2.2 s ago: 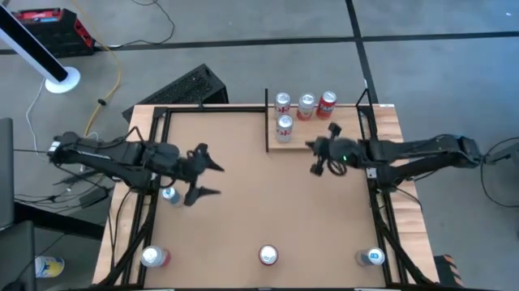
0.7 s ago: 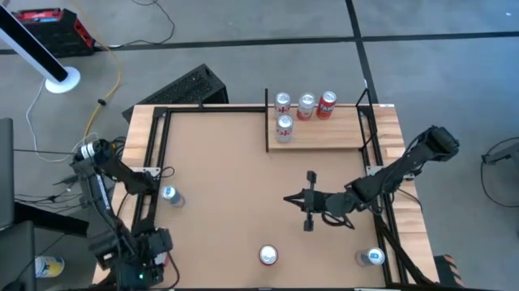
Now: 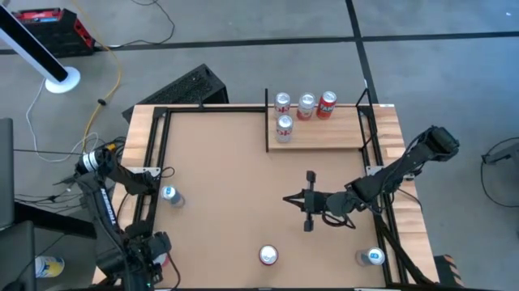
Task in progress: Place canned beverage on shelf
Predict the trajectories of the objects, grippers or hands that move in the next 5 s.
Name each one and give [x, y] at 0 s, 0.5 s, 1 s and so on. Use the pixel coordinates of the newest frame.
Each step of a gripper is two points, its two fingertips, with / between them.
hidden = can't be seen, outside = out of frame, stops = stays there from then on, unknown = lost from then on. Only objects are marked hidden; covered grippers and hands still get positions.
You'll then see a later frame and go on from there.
silver and pink soda can: [156, 257] [158, 256] [180, 248] [206, 238] [251, 200] [265, 187] [268, 186] stops
robot's left gripper: [152, 244]/[158, 264] [152, 245]/[158, 264] [153, 248]/[158, 264] [190, 232]/[190, 249] [248, 188]/[247, 202] [265, 171]/[265, 186] [257, 168]/[257, 188] [218, 160]/[221, 184] [199, 146]/[209, 166] [183, 131]/[198, 144] [195, 143]/[202, 162]
robot's right gripper: [284, 199]/[284, 198] [283, 199]/[283, 198] [283, 199]/[283, 198] [283, 194]/[283, 193] [284, 185]/[284, 184] [286, 184]/[286, 183] [285, 184]/[285, 184] [288, 198]/[288, 197] [282, 193]/[282, 192] [274, 186]/[275, 181] [265, 191]/[266, 174]

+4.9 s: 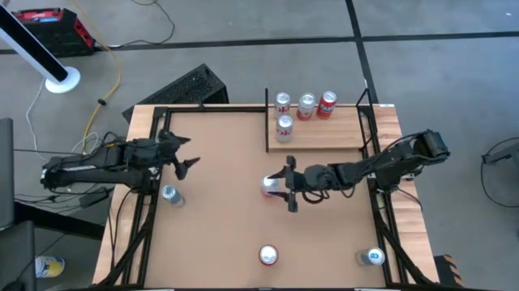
robot's right gripper: [268, 192]/[268, 177] [264, 190]/[266, 170] [269, 191]/[268, 171] [271, 185]/[268, 166] [272, 187]/[268, 168] [271, 189]/[267, 171] [264, 182]/[264, 162] [272, 196]/[270, 176] [272, 193]/[271, 173] [272, 193]/[271, 174] [271, 188]/[271, 174]

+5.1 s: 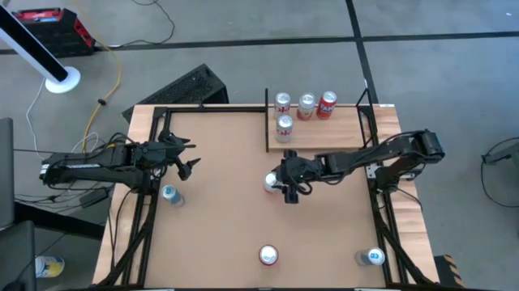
silver and pink soda can: [272, 183] [295, 160] [307, 138] [306, 131] stops
robot's right gripper: [272, 186]/[272, 172] [295, 162]/[298, 149] [307, 136]/[312, 125] [306, 128]/[311, 118] [305, 127]/[310, 116] [306, 127]/[312, 116] [305, 125]/[313, 112] [294, 132]/[298, 118] [290, 230]/[285, 208] [276, 260]/[269, 237] [272, 267]/[264, 246]

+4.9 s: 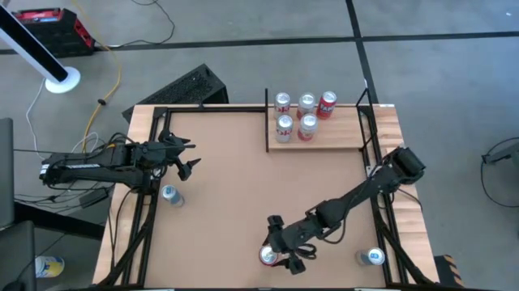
red soda can: [268, 255] [268, 255] [268, 254] [278, 227] [302, 181] [324, 144] [329, 130] stops
robot's right gripper: [272, 267]/[264, 246] [272, 265]/[264, 244] [270, 261]/[264, 245] [278, 237]/[274, 221] [302, 183]/[302, 168] [325, 144]/[330, 131] [328, 126]/[334, 116] stops

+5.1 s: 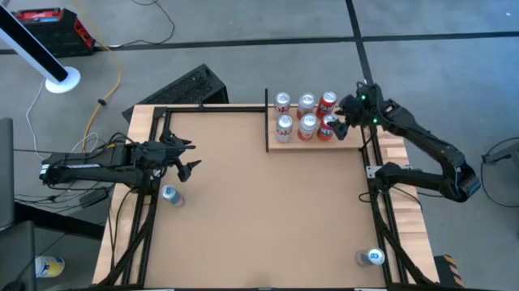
robot's right gripper: [326, 123]/[334, 113] [325, 120]/[336, 113] [329, 117]/[342, 112] [327, 118]/[341, 116] [322, 118]/[337, 116] [320, 120]/[334, 118] [320, 120]/[335, 117] [319, 120]/[333, 117] [319, 121]/[333, 115] [312, 130]/[324, 121] [328, 152]/[330, 150]

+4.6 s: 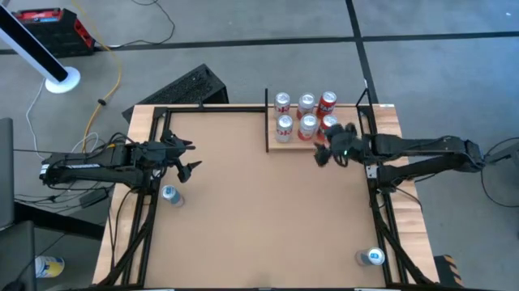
robot's right gripper: [314, 142]/[324, 133] [331, 148]/[331, 147] [328, 139]/[328, 139] [332, 134]/[332, 134] [322, 135]/[322, 135] [328, 131]/[328, 131] [324, 134]/[325, 134] [322, 207]/[323, 206] [375, 246]/[375, 246] [381, 236]/[385, 235] [376, 240]/[389, 233]

